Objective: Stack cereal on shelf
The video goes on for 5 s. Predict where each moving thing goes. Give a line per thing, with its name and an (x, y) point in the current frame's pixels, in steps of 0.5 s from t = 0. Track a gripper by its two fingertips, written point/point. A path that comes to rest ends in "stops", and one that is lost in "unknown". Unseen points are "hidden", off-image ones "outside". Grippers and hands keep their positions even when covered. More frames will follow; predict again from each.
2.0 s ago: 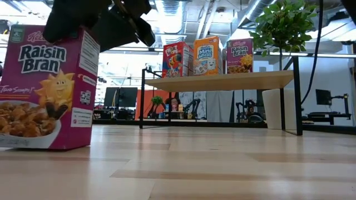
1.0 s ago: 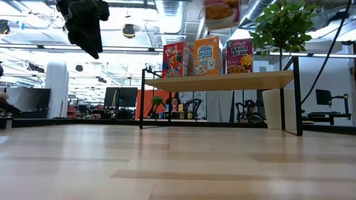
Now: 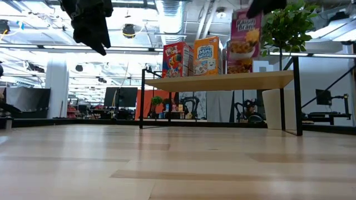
purple Raisin Bran cereal box: (245, 34) (242, 43) (239, 51) stops
robot's left gripper: (106, 54)/(111, 48) (106, 54)/(111, 48) (106, 54)/(111, 48) (105, 54)/(111, 48) (105, 55)/(110, 48) (105, 55)/(110, 48) (114, 49)/(121, 43) (119, 45)/(126, 37) (108, 23)/(114, 12) (107, 50)/(107, 33) (99, 67)/(100, 51)
robot's right gripper: (246, 18)/(249, 22) (238, 29)/(241, 32) (236, 38)/(240, 42) (235, 41)/(240, 45) (238, 35)/(243, 40) (245, 17)/(249, 24) outside/(255, 7) outside outside (285, 26)/(285, 35) (272, 46)/(271, 54)

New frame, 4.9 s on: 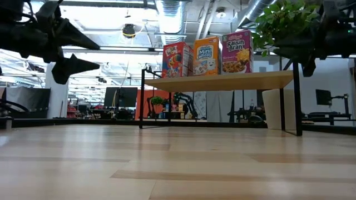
robot's left gripper: (101, 65)/(101, 48) (77, 18)/outside (85, 57)/(83, 41) (86, 57)/(83, 41) (85, 69)/(85, 56) (82, 70)/(80, 57) (73, 56)/(49, 37) (69, 51)/(42, 26) stops
robot's right gripper: (273, 46)/(272, 54) (276, 31)/(275, 39) (283, 40)/(279, 50) (294, 31)/(286, 40) (289, 45)/(282, 53) (280, 52)/(276, 58) stops

